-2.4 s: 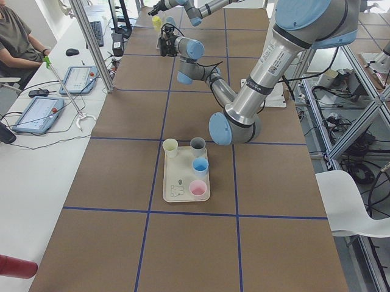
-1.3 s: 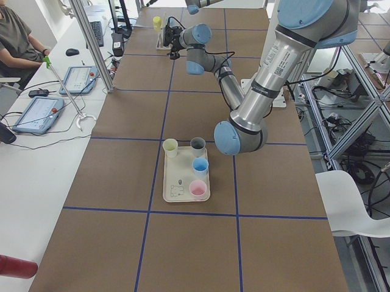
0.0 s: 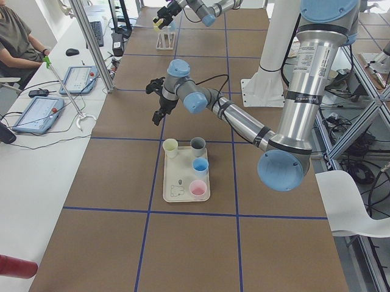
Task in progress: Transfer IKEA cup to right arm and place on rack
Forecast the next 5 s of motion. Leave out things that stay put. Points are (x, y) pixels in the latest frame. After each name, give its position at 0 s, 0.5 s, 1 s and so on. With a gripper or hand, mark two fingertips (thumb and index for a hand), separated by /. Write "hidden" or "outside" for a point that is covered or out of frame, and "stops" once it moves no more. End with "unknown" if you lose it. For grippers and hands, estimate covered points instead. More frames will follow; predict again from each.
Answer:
cream cup: (171, 148) (171, 148) (171, 148) (171, 148) (171, 148) (171, 148) (160, 139) (148, 131) (143, 103) (138, 74) (150, 54)
robot's left gripper: (157, 124)/(168, 114) (151, 142)/(163, 132) (151, 150)/(163, 140) (156, 153)/(168, 143) (160, 154)/(171, 145) (166, 151)/(168, 149) (160, 149)/(161, 149) (144, 137)/(145, 136) (138, 98)/(138, 97) (140, 80)/(140, 79) (154, 58)/(154, 58)
robot's right gripper: (154, 23)/(159, 29) (159, 30)/(163, 37) (160, 32)/(164, 39) (161, 32)/(165, 39) (161, 32)/(165, 39) (161, 32)/(165, 39) (161, 31)/(165, 39) (161, 31)/(165, 38) (161, 28)/(165, 37) (167, 27)/(170, 38) (174, 27)/(175, 40)

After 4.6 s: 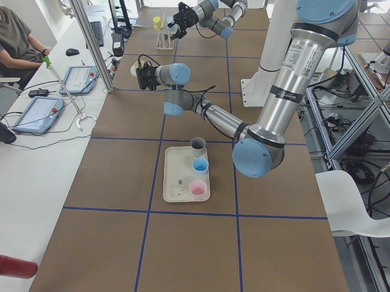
cream cup: (138, 69) (152, 51) (163, 36) (164, 35) (166, 34) (169, 33) (170, 33) (172, 32) stops
hand on the left: (47, 61)/(49, 64) (47, 61)/(49, 64) (47, 61)/(49, 64) (47, 61)/(49, 64) (47, 61)/(49, 64) (46, 55)/(49, 58) (46, 43)/(49, 46) (53, 41)/(58, 43) (67, 47)/(74, 49) stops
robot's left gripper: (142, 77)/(142, 77) (157, 55)/(157, 54) (167, 43)/(167, 43) (167, 41)/(167, 40) (169, 40)/(169, 39) (174, 39)/(173, 39) (175, 38)/(175, 37) (175, 37)/(175, 37) (177, 38)/(176, 38) stops

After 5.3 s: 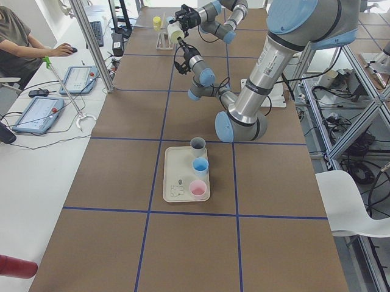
cream cup: (175, 32) (175, 32) (176, 32) (177, 33) (176, 31) (174, 29) (171, 27) (166, 24) (160, 22) (166, 21) (171, 20)
robot's left gripper: (179, 38)/(179, 38) (179, 38)/(179, 38) (180, 39)/(180, 38) (181, 39)/(181, 38) (182, 38)/(181, 37) (185, 41)/(180, 33) (186, 43)/(179, 33) (182, 45)/(177, 33) (176, 48)/(173, 32) stops
robot's right gripper: (170, 24)/(172, 38) (170, 24)/(172, 38) (170, 24)/(172, 38) (169, 25)/(172, 38) (168, 28)/(170, 38) (167, 27)/(169, 37) (162, 20)/(164, 30) (155, 19)/(157, 26) (155, 16)/(159, 17) (165, 14)/(169, 10) (165, 15)/(169, 11)

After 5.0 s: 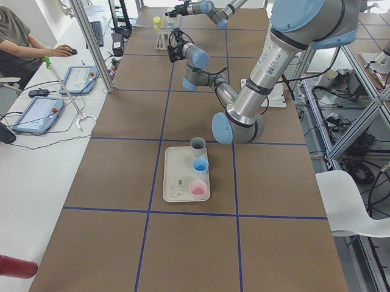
cream cup: (171, 20) (170, 21) (169, 22) (169, 23) (169, 25) (169, 26) stops
robot's left gripper: (176, 48)/(173, 32) (176, 48)/(173, 32) (176, 49)/(173, 34) (176, 50)/(174, 34) (176, 50)/(173, 34) (176, 49)/(173, 33) (177, 49)/(174, 33) (177, 49)/(174, 33) (177, 47)/(174, 32) (178, 42)/(176, 25) (171, 56)/(171, 38)

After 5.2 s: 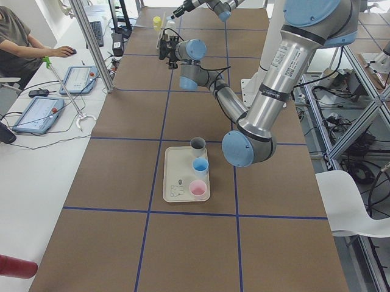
robot's left gripper: (167, 63)/(168, 45) (158, 88)/(162, 71) (154, 113)/(161, 97) (154, 129)/(163, 114) (152, 145)/(163, 131) (159, 166)/(172, 154) (170, 189)/(184, 176) (177, 198)/(190, 184) (178, 200)/(191, 186) (181, 197)/(195, 184) (184, 200)/(197, 187)
robot's right gripper: (171, 19)/(173, 14) (173, 20)/(175, 18) (173, 28)/(175, 28) (176, 35)/(177, 37) (177, 38)/(178, 42) (180, 41)/(181, 47) stops

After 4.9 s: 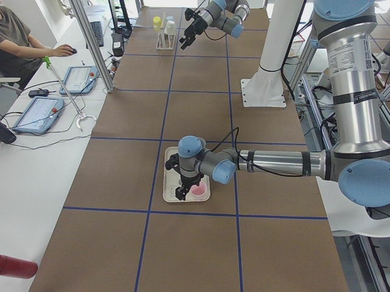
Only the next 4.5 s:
pink cup: (198, 189) (198, 189) (198, 189) (198, 189) (196, 187) (180, 184) (152, 180) (134, 151) (116, 122) (117, 100)
robot's left gripper: (184, 199)/(197, 186) (185, 201)/(196, 190) (187, 198)/(196, 189) (191, 195)/(195, 192) (193, 193)/(194, 192) (178, 193)/(178, 193) (144, 181)/(144, 181) (118, 149)/(118, 149) (116, 127)/(116, 126) (120, 106)/(120, 105)

